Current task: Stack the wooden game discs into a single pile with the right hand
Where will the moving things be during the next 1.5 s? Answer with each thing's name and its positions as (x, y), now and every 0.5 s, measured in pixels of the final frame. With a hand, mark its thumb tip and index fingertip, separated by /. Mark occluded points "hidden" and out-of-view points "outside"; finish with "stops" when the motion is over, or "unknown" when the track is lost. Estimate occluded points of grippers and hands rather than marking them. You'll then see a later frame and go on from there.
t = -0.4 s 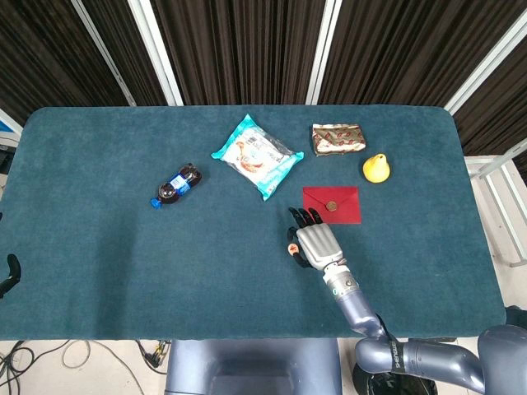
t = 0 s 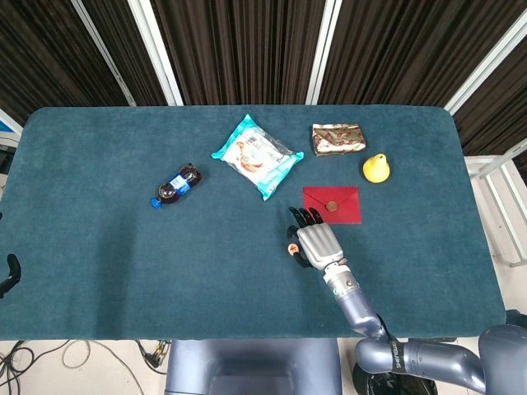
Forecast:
left robot hand: (11, 256)/(1, 215) (10, 255)/(0, 214) (13, 257)/(3, 216) (18, 261)/(13, 220)
right robot hand: (295, 253)/(290, 239) (296, 249)/(289, 226) (372, 248)/(368, 207) (450, 288)/(455, 243)

